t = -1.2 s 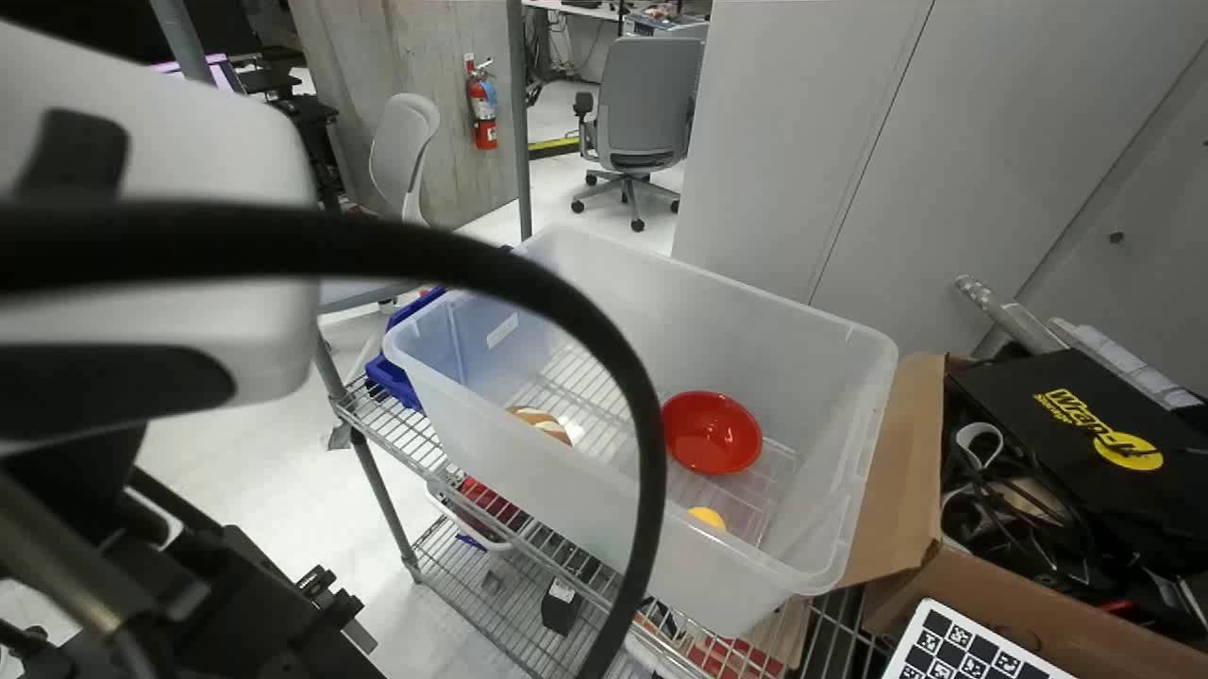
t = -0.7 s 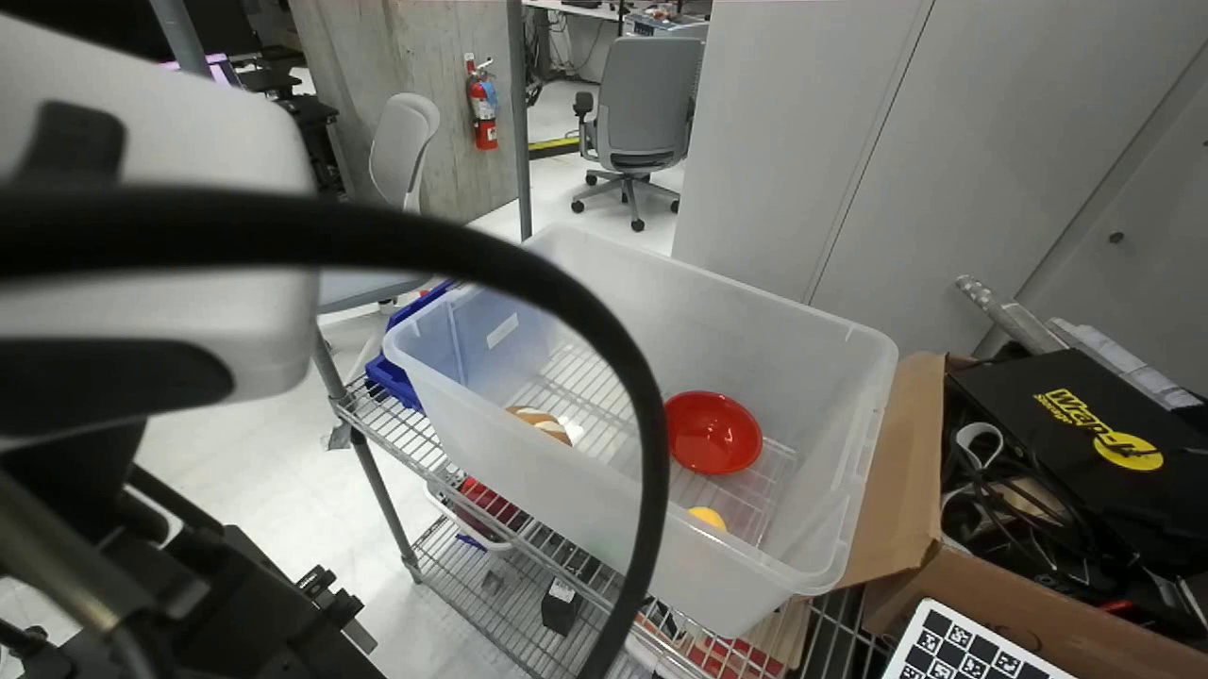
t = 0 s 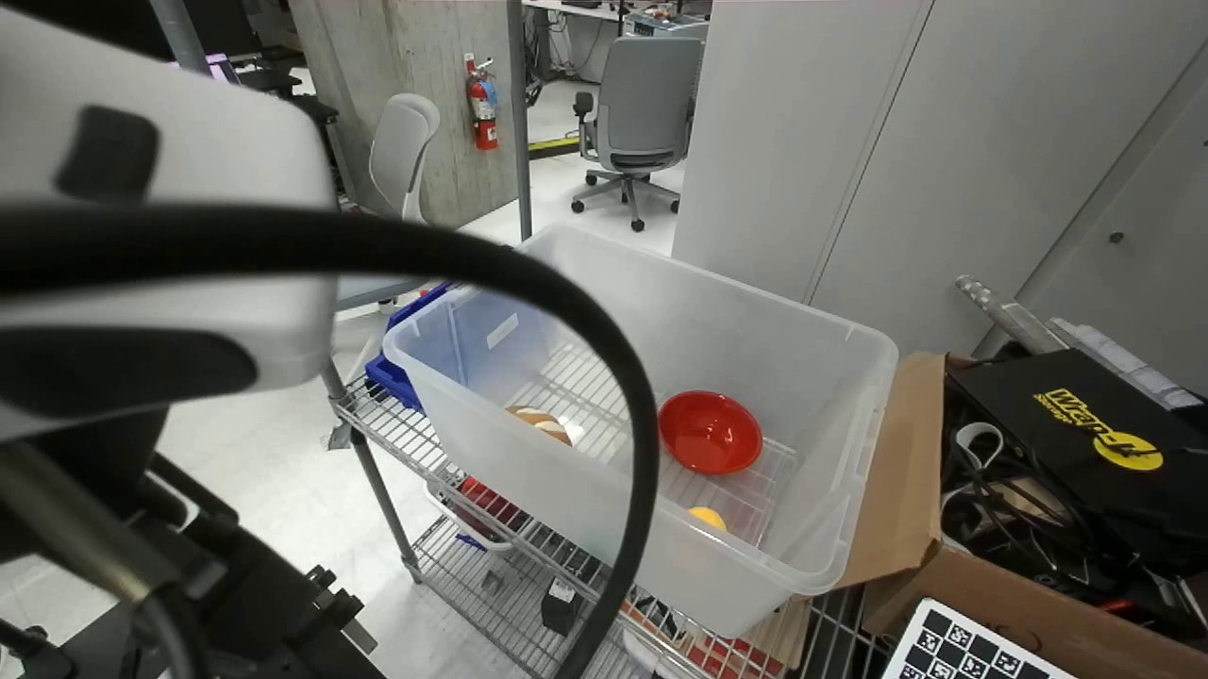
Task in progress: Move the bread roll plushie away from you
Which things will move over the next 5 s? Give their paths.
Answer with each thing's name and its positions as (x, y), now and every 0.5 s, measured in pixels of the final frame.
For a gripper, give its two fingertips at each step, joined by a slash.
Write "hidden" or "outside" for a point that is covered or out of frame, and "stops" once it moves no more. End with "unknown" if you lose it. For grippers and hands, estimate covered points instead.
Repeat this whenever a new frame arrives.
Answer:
bread roll plushie: (538, 432) (538, 432) (538, 432) (538, 432) (538, 432) (538, 432) (538, 432) (538, 432) (540, 429) (545, 418) (561, 375)
gripper: (260, 605)/(108, 497) (462, 369)/(364, 291) (610, 328)/(547, 269) (627, 371)/(582, 320) (592, 424)/(551, 381) (573, 455)/(529, 420) (561, 454)/(515, 424) (567, 433)/(521, 407) (557, 433)/(535, 420) (553, 428)/(550, 426) (572, 374)/(569, 371)

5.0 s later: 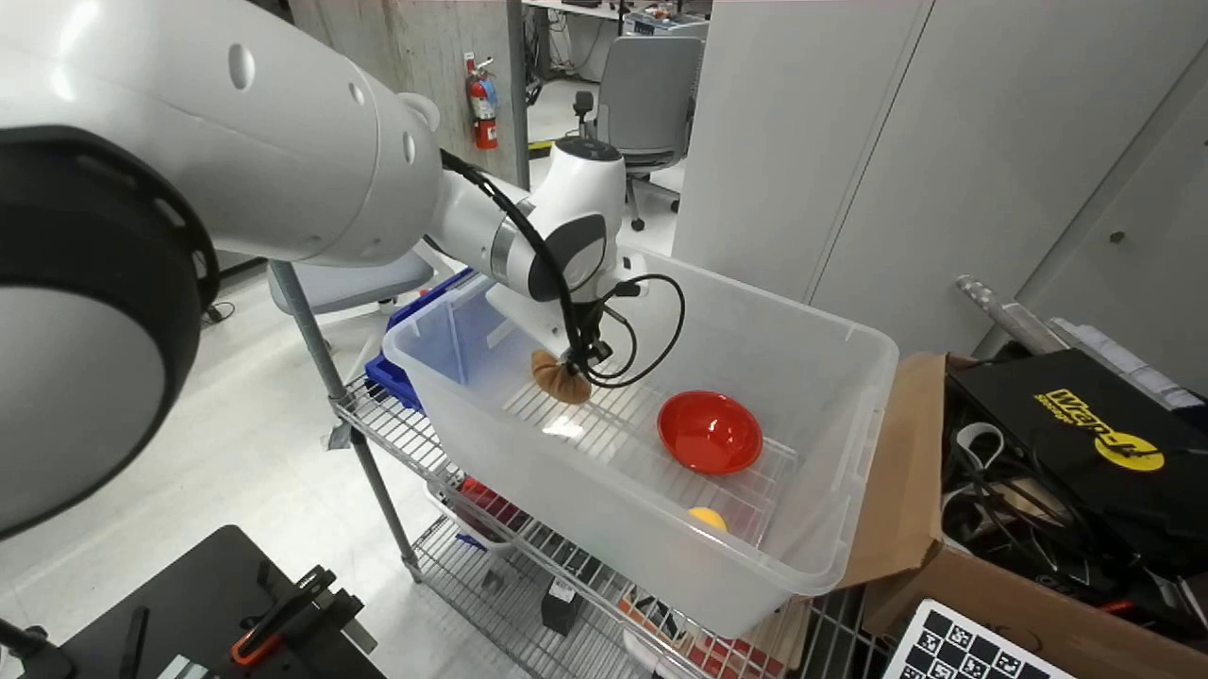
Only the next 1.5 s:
bread roll plushie: (561, 375) (614, 348) (619, 391) (619, 394)
gripper: (572, 374)/(569, 371) (626, 341)/(623, 339) (623, 388)/(621, 386) (631, 388)/(616, 376)

